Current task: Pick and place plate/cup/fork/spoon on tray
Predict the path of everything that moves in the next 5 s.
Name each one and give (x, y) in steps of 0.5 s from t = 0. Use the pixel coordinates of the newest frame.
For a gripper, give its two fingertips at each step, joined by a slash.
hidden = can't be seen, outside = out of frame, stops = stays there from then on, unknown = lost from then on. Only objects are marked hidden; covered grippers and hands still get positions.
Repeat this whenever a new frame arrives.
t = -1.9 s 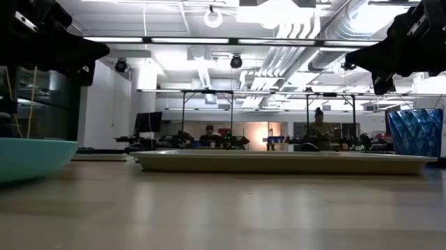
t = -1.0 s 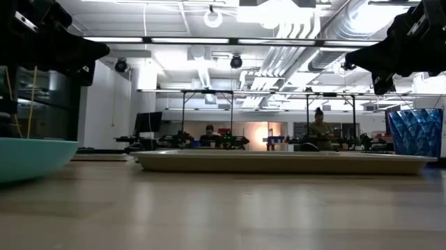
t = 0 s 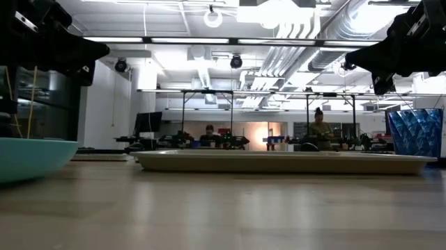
teal plate: (10, 160) (10, 160) (10, 160) (10, 160) (10, 160) (10, 160) (10, 160) (10, 160) (9, 160) (8, 160) (10, 146)
robot's left gripper: (107, 49)/(107, 49) (107, 49)/(107, 49) (107, 49)/(107, 49) (107, 49)/(107, 49) (107, 49)/(107, 49) (107, 49)/(107, 49) (109, 21)/(109, 21) (136, 44)/(125, 32) (91, 97)/(55, 84) (82, 150)/(43, 154) (63, 165)/(29, 168)

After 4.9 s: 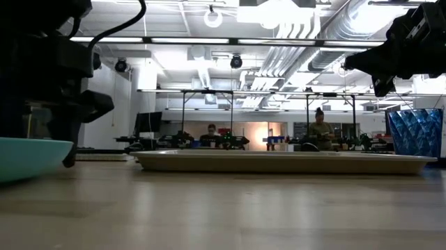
teal plate: (7, 160) (23, 92) (38, 24) (183, 62) (266, 123) (264, 142) (263, 144) (260, 149) stops
robot's left gripper: (67, 164)/(27, 168) (39, 153)/(36, 153) (95, 56)/(95, 56) (223, 55)/(223, 55) (243, 119)/(243, 119) (236, 136)/(236, 136) (234, 136)/(235, 136) (231, 136)/(234, 137) (228, 69)/(233, 65) (196, 32)/(196, 25) outside
robot's right gripper: (345, 62)/(345, 62) (345, 62)/(345, 62) (345, 62)/(345, 62) (345, 62)/(345, 62) (345, 62)/(345, 62) (345, 62)/(345, 62) (345, 62)/(345, 62) (345, 62)/(345, 62) (345, 62)/(345, 62) (345, 62)/(345, 62) (344, 44)/(344, 44)

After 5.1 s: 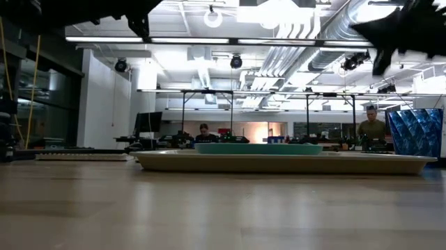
blue patterned cup: (417, 137) (417, 137) (417, 137) (417, 137) (417, 137) (415, 134) (406, 118) (397, 102) (366, 109) (330, 121) (317, 129)
robot's right gripper: (349, 21)/(349, 21) outside (373, 57)/(383, 59) (399, 100)/(414, 99) (393, 111)/(409, 109) (396, 125)/(412, 121) (401, 135)/(410, 131) (392, 112)/(392, 112) (331, 93)/(331, 93) (315, 124)/(315, 124) (317, 130)/(317, 130)

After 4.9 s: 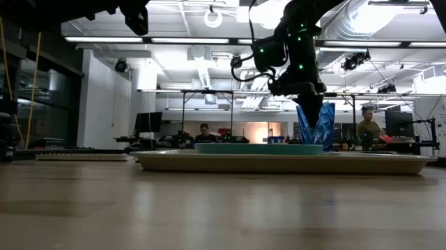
robot's left gripper: outside outside outside outside outside outside outside outside (168, 68)/(173, 63) (148, 139)/(156, 138) (149, 135)/(157, 133)
robot's right gripper: (314, 127)/(314, 127) (313, 135)/(313, 135) (312, 135)/(313, 135) (311, 135)/(314, 135) (306, 113)/(311, 113) (306, 69)/(311, 71) (285, 38)/(287, 48) (286, 33)/(286, 44) (286, 26)/(286, 38) stops

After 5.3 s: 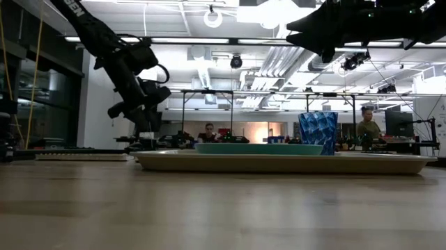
black-handled metal utensil: hidden hidden hidden hidden hidden hidden (158, 136) (168, 113) (177, 89) (181, 87) (179, 116)
robot's left gripper: (150, 130)/(157, 128) (148, 131)/(155, 130) (144, 138)/(151, 137) (143, 147)/(151, 146) (149, 155)/(157, 153) (154, 152)/(154, 152) (160, 127)/(160, 127) (164, 101)/(164, 101) (183, 77)/(183, 77) (179, 94)/(179, 94) (169, 114)/(169, 114)
robot's right gripper: (286, 27)/(286, 38) (286, 28)/(286, 39) (286, 29)/(286, 40) (286, 30)/(286, 41) (286, 31)/(286, 42) (286, 32)/(286, 43) (286, 33)/(286, 44) (286, 33)/(286, 44) (286, 33)/(286, 44) (286, 33)/(286, 44) (286, 38)/(288, 48)

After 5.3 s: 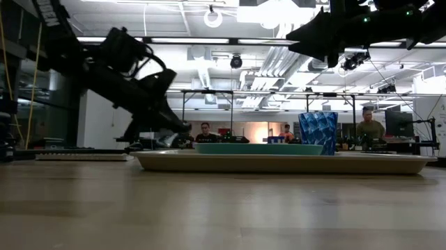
black-handled metal utensil: (177, 133) (181, 141) (175, 147) (172, 150) stops
robot's left gripper: (184, 127)/(184, 127) (185, 136)/(185, 136) (177, 145)/(177, 145) (174, 149)/(174, 149) (174, 149)/(175, 149) (174, 150)/(175, 149) (173, 150)/(174, 150) (174, 150)/(175, 149) (174, 146)/(180, 142) (178, 76)/(181, 67) (158, 29)/(156, 18)
robot's right gripper: (286, 38)/(288, 47) (286, 39)/(288, 48) (286, 38)/(288, 48) (286, 38)/(288, 48) (286, 38)/(288, 48) (286, 38)/(288, 48) (286, 38)/(288, 48) (286, 38)/(288, 48) (286, 38)/(288, 48) (286, 32)/(288, 43) (291, 19)/(289, 29)

